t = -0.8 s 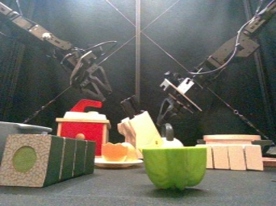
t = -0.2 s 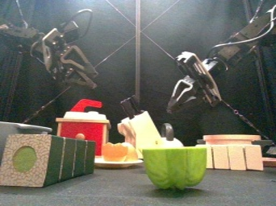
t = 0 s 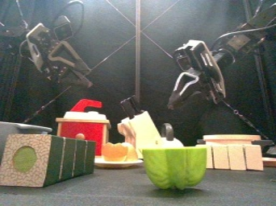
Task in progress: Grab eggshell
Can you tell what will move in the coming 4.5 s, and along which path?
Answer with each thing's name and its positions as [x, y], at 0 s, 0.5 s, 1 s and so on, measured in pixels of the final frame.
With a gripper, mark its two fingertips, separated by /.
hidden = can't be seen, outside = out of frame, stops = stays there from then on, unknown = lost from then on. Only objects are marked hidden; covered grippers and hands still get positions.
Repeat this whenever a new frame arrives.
left gripper: [91, 71]/[91, 85] [68, 63]/[75, 82] [53, 71]/[64, 91] [55, 68]/[69, 88] [58, 61]/[72, 82] [60, 58]/[73, 80] [59, 62]/[71, 83] [58, 63]/[70, 85] [56, 65]/[69, 86] [55, 67]/[68, 88]
right gripper: [169, 107]/[172, 109] [143, 106]/[146, 108] [129, 117]/[133, 120] [122, 120]/[135, 132] [129, 125]/[143, 136] [133, 125]/[147, 134] [136, 127]/[152, 134] [126, 139]/[142, 146] [116, 149]/[135, 156] [118, 152]/[130, 159]

